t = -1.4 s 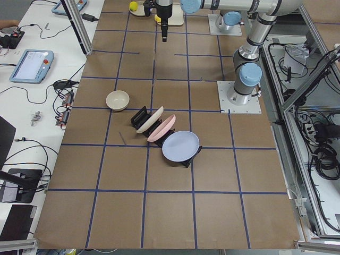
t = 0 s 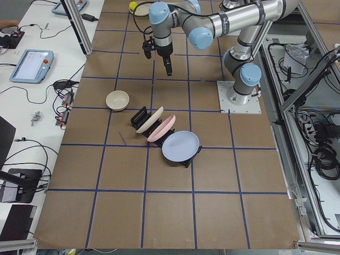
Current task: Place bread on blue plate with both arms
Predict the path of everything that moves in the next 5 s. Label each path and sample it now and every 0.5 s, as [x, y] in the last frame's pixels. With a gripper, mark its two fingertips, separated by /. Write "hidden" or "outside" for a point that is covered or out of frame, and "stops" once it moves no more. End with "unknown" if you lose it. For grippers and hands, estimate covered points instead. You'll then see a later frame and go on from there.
blue plate: [181, 146] [181, 146] [181, 146] [181, 146] [181, 146] [181, 146] [181, 146] [181, 146] [184, 144] [196, 134] [198, 110]
yellow bread: hidden [161, 16] [161, 16] [161, 14] [161, 11] [161, 9] hidden hidden hidden hidden hidden
right gripper: [169, 75]/[168, 71] [181, 107]/[179, 101] [188, 145]/[187, 138] [183, 157]/[183, 150] [176, 164]/[177, 156] [169, 171]/[170, 163] [169, 170]/[170, 165] [170, 169]/[171, 165] [173, 167]/[173, 164] [182, 153]/[182, 151] [187, 124]/[187, 122]
left gripper: outside [160, 7]/[163, 5] [163, 14]/[160, 11] [162, 13]/[160, 11] [161, 11]/[160, 8] [161, 8]/[159, 6] outside outside outside outside outside

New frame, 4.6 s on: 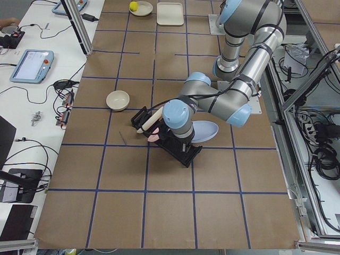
blue plate: [199, 132] [198, 104] [190, 81] [178, 62] [168, 46] [163, 48] [159, 50] stops
yellow bread: hidden hidden hidden hidden hidden hidden [167, 4] hidden hidden hidden [152, 46]
right gripper: [185, 150]/[185, 147] [188, 117]/[188, 114] [183, 91]/[183, 89] [172, 71]/[172, 69] [163, 54]/[163, 52] [160, 56]/[160, 54] [156, 57]/[156, 55] [154, 62]/[155, 58] [155, 61]/[155, 56] [160, 52]/[160, 48] [163, 48]/[162, 44]
left gripper: outside outside outside outside outside outside [165, 2]/[167, 1] [159, 18]/[161, 17] [154, 29]/[158, 28] [154, 34]/[158, 33] [154, 37]/[158, 35]

